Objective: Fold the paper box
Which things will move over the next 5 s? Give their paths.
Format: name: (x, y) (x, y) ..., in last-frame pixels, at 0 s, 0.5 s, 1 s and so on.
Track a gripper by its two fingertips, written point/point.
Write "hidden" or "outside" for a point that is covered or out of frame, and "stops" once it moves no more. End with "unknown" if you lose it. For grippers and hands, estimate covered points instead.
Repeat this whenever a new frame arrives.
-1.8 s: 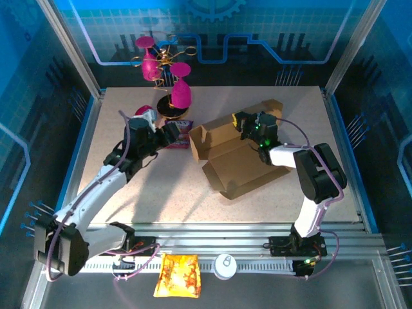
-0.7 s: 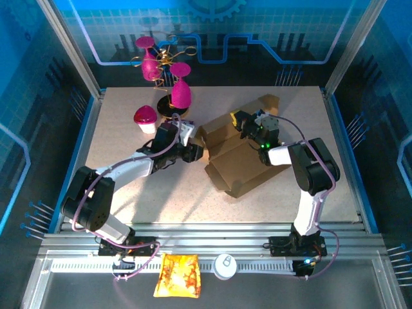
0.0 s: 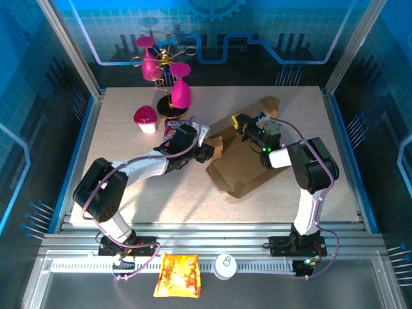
brown cardboard box: (241, 147) (239, 145) (240, 144) (241, 143) (242, 142) (237, 144) (232, 146) (235, 150) (237, 151) stops
robot's left gripper: (205, 146)/(212, 150) (201, 141)/(211, 144) (203, 136)/(209, 137) (203, 133)/(204, 133) (202, 132)/(206, 133) (202, 131)/(203, 131) (192, 127)/(193, 127) (193, 128)/(194, 128) (194, 128)/(195, 128) (196, 126)/(197, 126) (196, 125)/(197, 125)
robot's right gripper: (233, 117)/(233, 117) (234, 116)/(234, 116) (236, 114)/(236, 114) (236, 112)/(236, 112) (236, 111)/(236, 112) (237, 109)/(236, 114) (276, 86)/(276, 101) (276, 92)/(282, 104) (266, 102)/(274, 112) (270, 101)/(280, 114) (268, 93)/(277, 104)

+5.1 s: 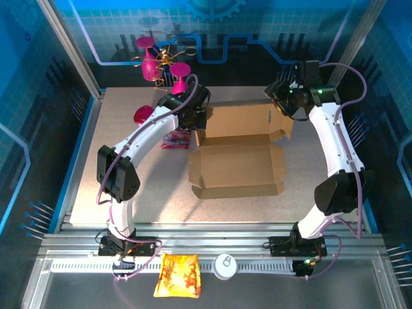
brown cardboard box: (238, 149) (239, 150) (239, 145) (241, 144) (238, 143) (236, 143) (235, 145) (240, 143) (241, 141) (243, 139) (245, 137)
robot's right gripper: (267, 94)/(276, 105) (266, 102)/(266, 102) (278, 107)/(285, 117) (275, 127)/(284, 135) (275, 126)/(281, 130) (268, 126)/(268, 127) (255, 127)/(263, 126) (290, 104)/(308, 108) (284, 112)/(296, 113) (284, 106)/(285, 106) (273, 111)/(273, 111)

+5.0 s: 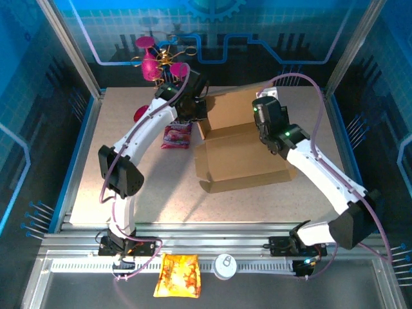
brown cardboard box: (245, 137) (251, 140) (255, 136) (253, 139) (252, 139) (252, 138) (252, 136) (252, 136) (249, 136) (244, 139) (240, 142)
robot's left gripper: (198, 119)/(199, 119) (208, 134)/(208, 133) (217, 130)/(217, 129) (214, 131)/(214, 131) (211, 131)/(211, 130) (210, 130)/(210, 130) (209, 127)/(210, 127) (206, 127)/(207, 127) (201, 126)/(202, 126) (197, 126)/(197, 125) (196, 127)/(197, 127)
robot's right gripper: (273, 111)/(273, 111) (259, 100)/(271, 96) (270, 72)/(286, 70) (269, 81)/(286, 77) (265, 104)/(278, 93) (269, 103)/(279, 95) (278, 91)/(279, 91) (281, 93)/(282, 93) (277, 97)/(278, 96) (273, 106)/(280, 103) (274, 110)/(277, 109)

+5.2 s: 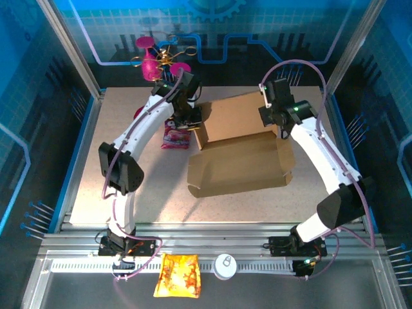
brown cardboard box: (239, 143) (239, 153) (243, 158) (248, 157) (252, 143) (249, 137) (247, 138) (241, 143) (237, 146) (232, 147) (224, 148)
robot's left gripper: (195, 128)/(196, 128) (197, 139)/(198, 139) (195, 140)/(204, 138) (195, 137)/(206, 132) (188, 133)/(198, 126) (203, 150)/(214, 140) (204, 152)/(210, 146) (202, 152)/(204, 149) (197, 144)/(197, 144) (197, 122)/(197, 122) (201, 118)/(201, 118)
robot's right gripper: (273, 111)/(274, 111) (272, 123)/(272, 123) (274, 127)/(275, 126) (281, 131)/(282, 131) (296, 146)/(297, 146) (287, 155)/(288, 155) (283, 156)/(283, 156) (280, 161)/(280, 161) (270, 154)/(281, 169) (272, 133)/(283, 145) (255, 125)/(269, 122)

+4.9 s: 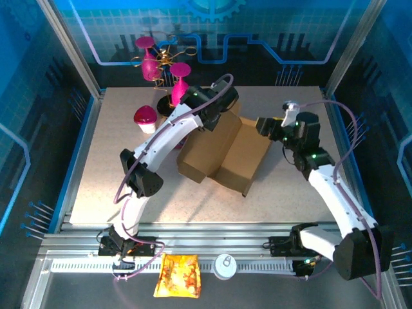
brown cardboard box: (225, 148) (223, 145) (221, 143) (218, 142) (218, 142) (218, 142) (221, 143) (223, 144) (225, 145) (226, 144) (229, 140)
robot's left gripper: (199, 118)/(199, 118) (206, 120)/(206, 120) (212, 112)/(212, 112) (215, 114)/(215, 114) (216, 114)/(216, 114) (217, 110)/(221, 118) (184, 108)/(201, 116) (160, 141)/(174, 144) (174, 133)/(184, 136) (189, 132)/(193, 133) (194, 125)/(194, 125)
robot's right gripper: (259, 119)/(272, 120) (250, 114)/(262, 103) (243, 122)/(252, 110) (252, 111)/(264, 99) (247, 113)/(253, 106) (248, 112)/(248, 112) (258, 120)/(258, 119) (259, 119)/(259, 119) (259, 121)/(259, 121) (260, 120)/(260, 120) (264, 118)/(265, 118)

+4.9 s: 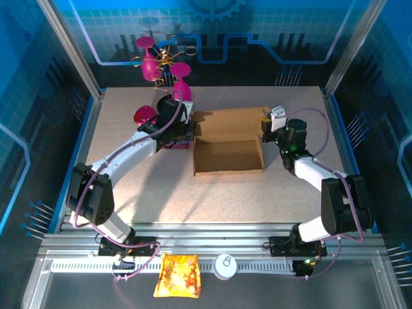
brown cardboard box: (229, 140) (230, 140) (231, 143) (232, 148) stops
robot's left gripper: (193, 128)/(193, 128) (197, 126)/(197, 126) (197, 132)/(197, 132) (198, 137)/(198, 137) (199, 144)/(199, 144) (198, 145)/(199, 145) (198, 145)/(198, 145) (199, 145)/(199, 145) (199, 146)/(199, 146) (192, 153)/(200, 154) (184, 151)/(189, 148)
robot's right gripper: (263, 119)/(263, 119) (264, 120)/(264, 120) (265, 125)/(265, 125) (266, 131)/(267, 131) (264, 136)/(271, 136) (269, 146)/(280, 148) (272, 141)/(280, 145) (254, 140)/(256, 150) (251, 140)/(252, 146) (253, 148)/(253, 148) (254, 159)/(254, 159)

